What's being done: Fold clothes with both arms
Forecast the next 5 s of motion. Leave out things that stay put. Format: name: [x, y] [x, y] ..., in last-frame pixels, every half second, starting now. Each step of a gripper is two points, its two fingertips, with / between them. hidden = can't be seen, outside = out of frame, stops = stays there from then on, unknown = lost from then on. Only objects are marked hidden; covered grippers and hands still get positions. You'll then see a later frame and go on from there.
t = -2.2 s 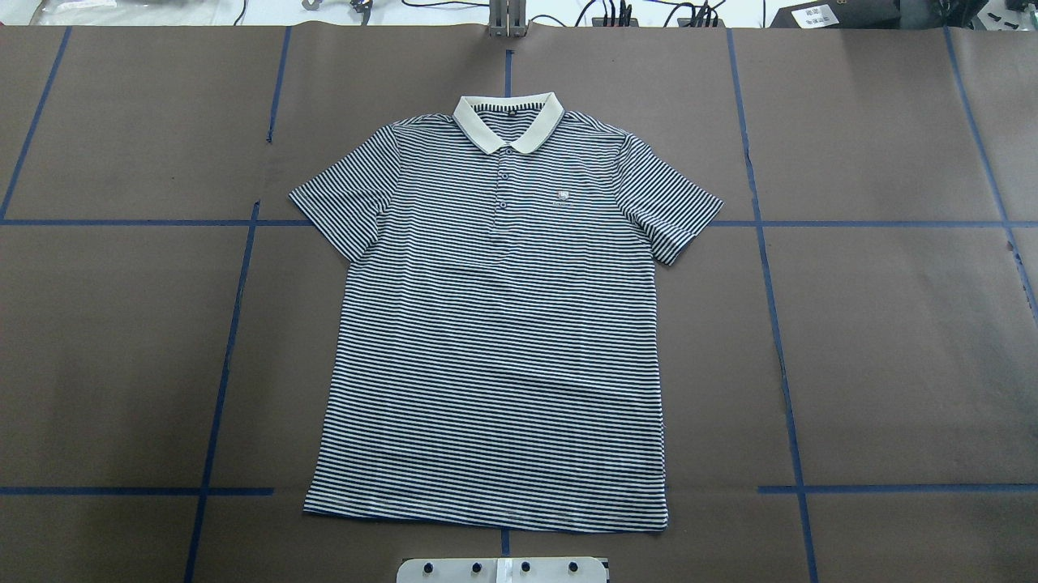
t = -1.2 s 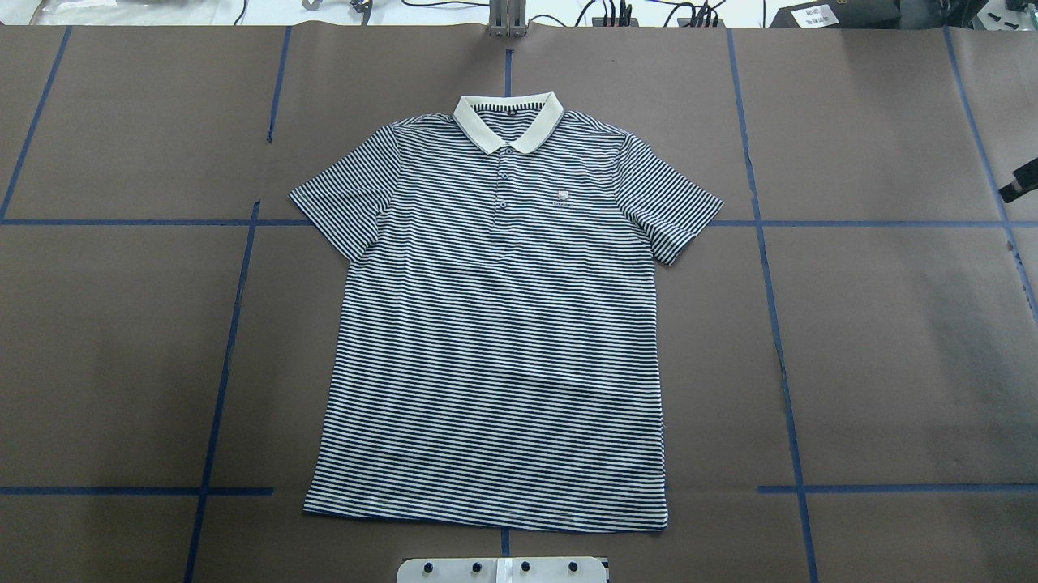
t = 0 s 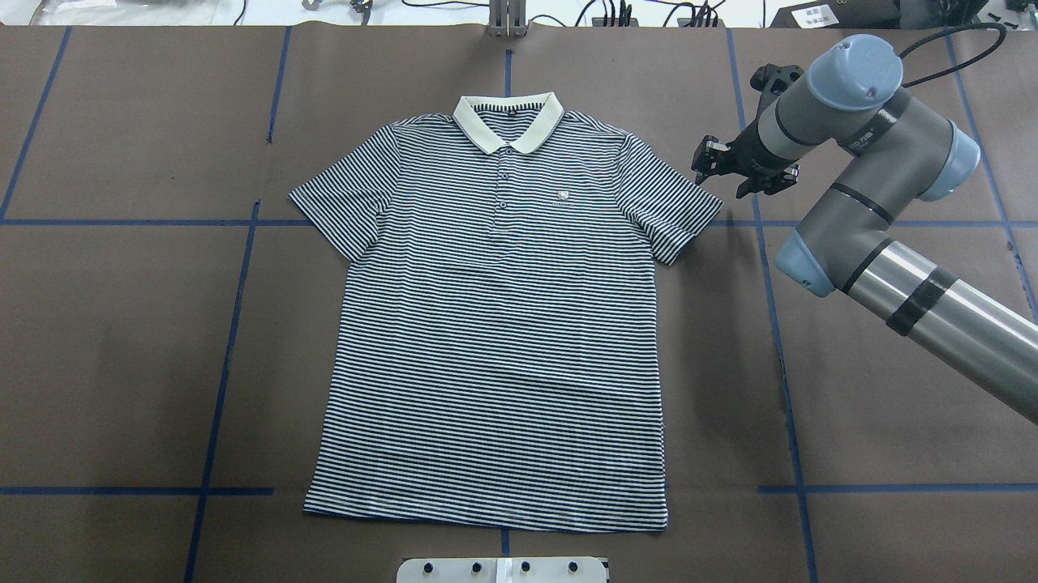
robot's left gripper: outside outside outside outside outside outside outside [43, 182]/[86, 184] [229, 198]/[280, 195] [270, 199]/[314, 196] [281, 197]/[317, 196]
robot's right gripper: [698, 181]/[737, 194] [699, 190]/[733, 201] [698, 201]/[724, 209] [700, 200]/[701, 200] [635, 177]/[635, 177] [571, 168]/[572, 168] [555, 156]/[580, 166] [548, 159]/[600, 182] [597, 191]/[651, 215] [605, 195]/[659, 219] [606, 197]/[660, 221]

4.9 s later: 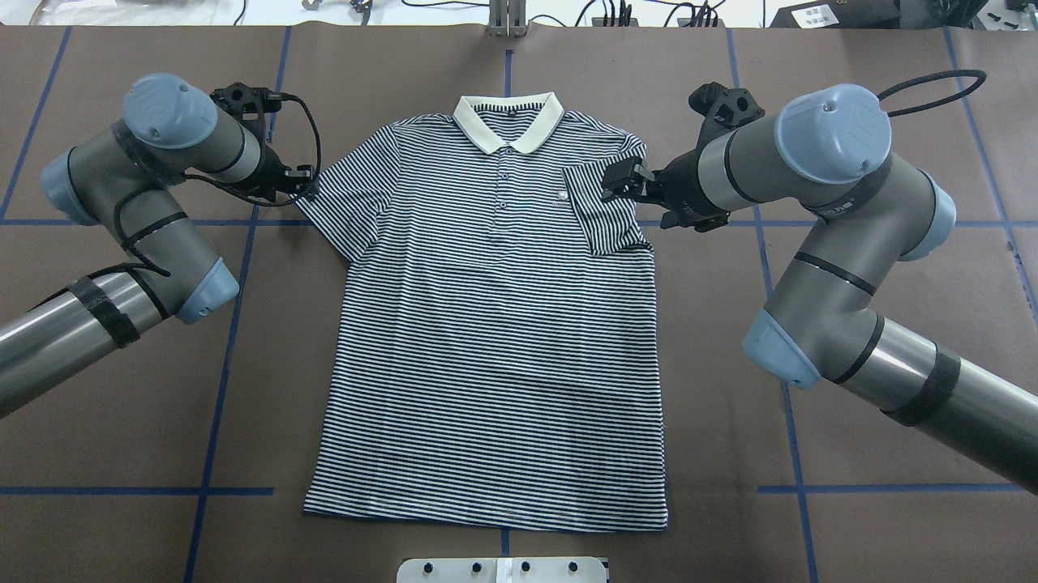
robot's left gripper: [278, 198]/[316, 197] [306, 195]/[307, 195] [346, 180]/[347, 180] [426, 183]/[427, 183] [436, 179]/[439, 178] [399, 222]/[441, 214] [378, 272]/[422, 263] [372, 285]/[415, 275] [367, 286]/[411, 275] [364, 283]/[409, 272] [354, 283]/[399, 272]
robot's right gripper: [606, 197]/[660, 221] [608, 198]/[662, 222] [608, 198]/[662, 222] [608, 198]/[661, 222] [608, 198]/[661, 222] [591, 249]/[642, 281] [592, 410]/[644, 442] [618, 483]/[661, 514] [635, 496]/[676, 525] [643, 502]/[675, 524] [658, 516]/[658, 517]

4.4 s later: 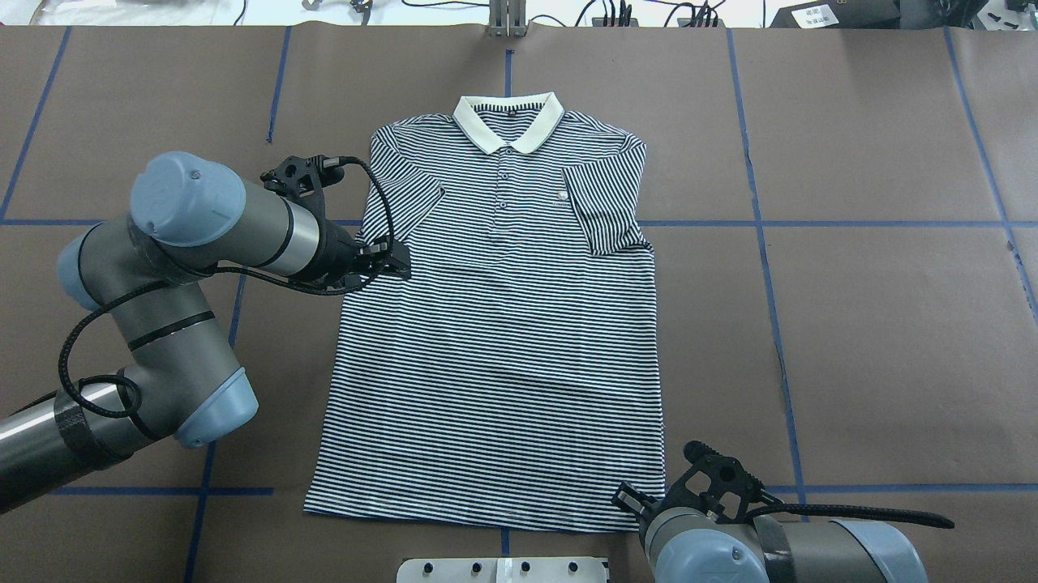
striped polo shirt: [498, 324] [498, 324] [498, 324] [498, 324] [498, 324] [498, 324] [498, 324] [499, 329] [502, 358] [501, 338] [500, 285]
robot's left gripper: [365, 283]/[410, 272] [358, 282]/[403, 271] [333, 306]/[381, 292] [327, 416]/[379, 400] [296, 482]/[349, 466] [298, 509]/[346, 495] [311, 508]/[335, 501] [328, 505]/[330, 504] [331, 581]/[333, 580] [358, 508]/[360, 507] [362, 322]/[364, 321]
robot's right gripper: [639, 500]/[677, 526] [658, 515]/[659, 515] [653, 516]/[653, 516] [651, 515]/[652, 515] [654, 516]/[655, 517] [655, 517]/[655, 517] [654, 517]/[655, 517] [657, 516]/[657, 517] [698, 537]/[699, 538] [696, 450]/[697, 450] [664, 281]/[664, 281]

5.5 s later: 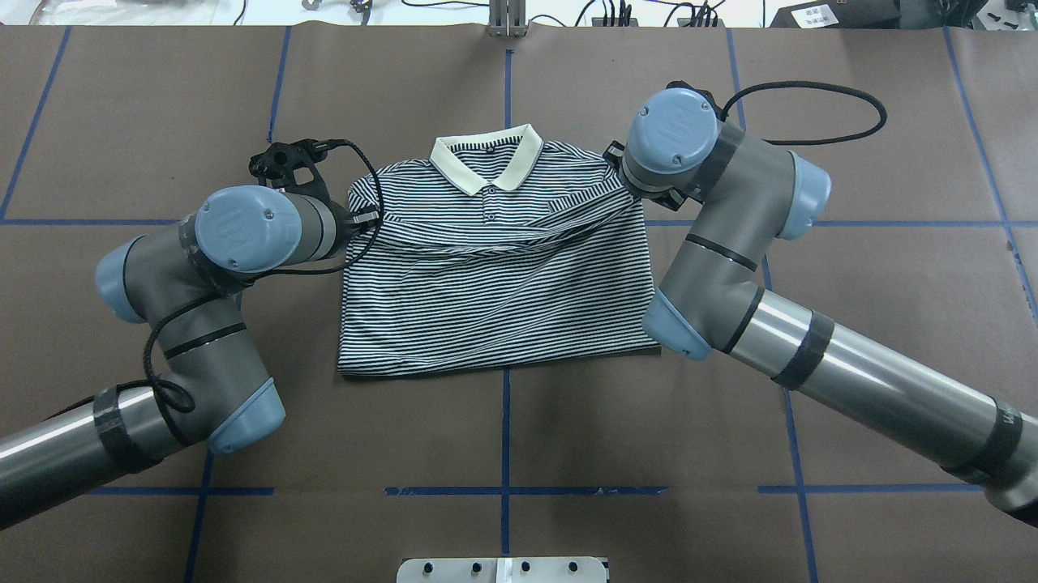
robot's left gripper: [357, 226]/[358, 226] [349, 185]/[351, 184] [355, 179]/[358, 179] [344, 181]/[366, 175] [331, 181]/[357, 174] [324, 178]/[350, 171] [323, 176]/[349, 169] [318, 169]/[345, 163] [315, 164]/[341, 157] stops
robot's right gripper: [638, 185]/[639, 185] [633, 148]/[633, 149] [629, 145]/[630, 147] [614, 136]/[639, 156] [622, 180]/[654, 204] [632, 256]/[668, 282] [631, 280]/[667, 306] [630, 289]/[664, 313] [640, 297]/[656, 308] [640, 296]/[658, 308] [639, 292]/[672, 315]

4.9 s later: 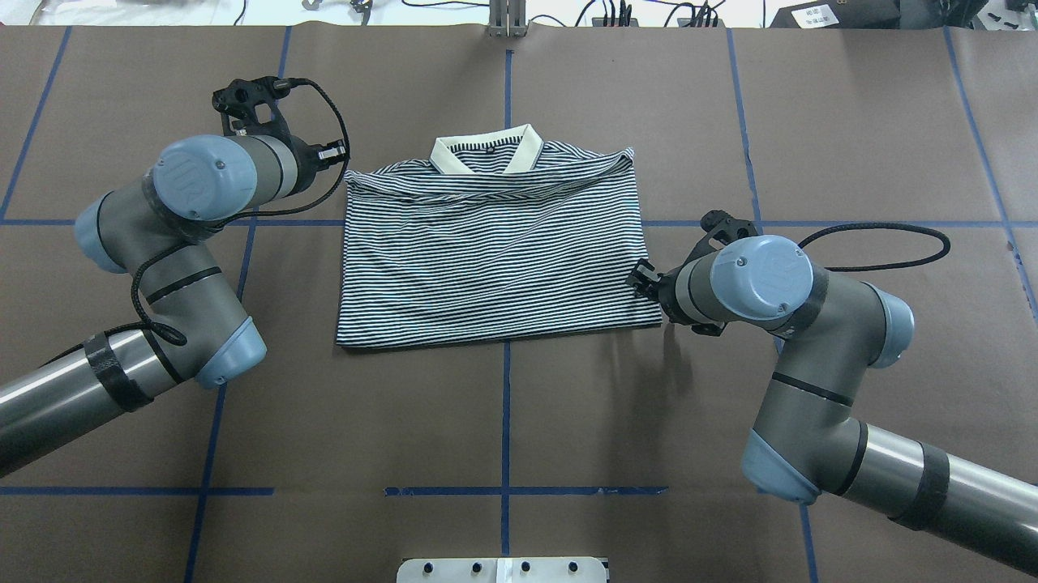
striped polo shirt: [495, 246] [495, 246] [495, 246] [495, 246] [532, 282] [602, 384] [624, 439] [624, 439] [624, 439] [624, 439] [618, 434]
robot's left gripper: [315, 162]/[341, 155] [314, 162]/[340, 154] [314, 161]/[340, 154] [314, 160]/[340, 153] [321, 152]/[347, 144] [346, 187]/[374, 178] [384, 275]/[415, 263] [416, 355]/[449, 337] [417, 403]/[450, 385] [410, 420]/[443, 403] [423, 428]/[444, 418]
robot's right gripper: [638, 292]/[671, 315] [642, 296]/[669, 315] [645, 301]/[664, 315] [651, 309]/[651, 309] [694, 369]/[695, 369] [732, 548]/[733, 548] outside [708, 422]/[768, 461] [690, 324]/[746, 359] [686, 315]/[741, 350] [685, 309]/[740, 344]

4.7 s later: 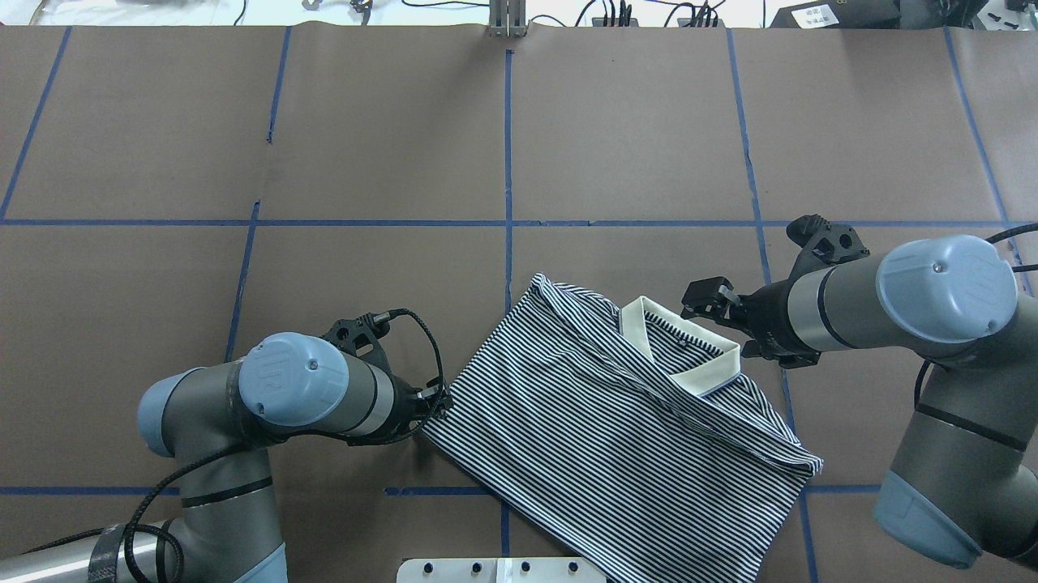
striped polo shirt: [624, 439] [614, 431] [599, 419] [524, 345] [465, 277] stops
robot's left gripper: [413, 427]/[446, 411] [430, 422]/[436, 420] [408, 352]/[409, 352] [389, 203]/[390, 202] [380, 115]/[383, 113] [335, 123]/[362, 114] [319, 135]/[346, 125] stops
robot's right gripper: [686, 313]/[741, 348] [684, 308]/[740, 343] [687, 288]/[741, 325] [671, 263]/[721, 303] [660, 251]/[708, 292] [564, 233]/[613, 272] [501, 269]/[559, 286] [483, 273]/[542, 282] [498, 283]/[555, 291] [565, 305]/[623, 309] [566, 310]/[625, 314]

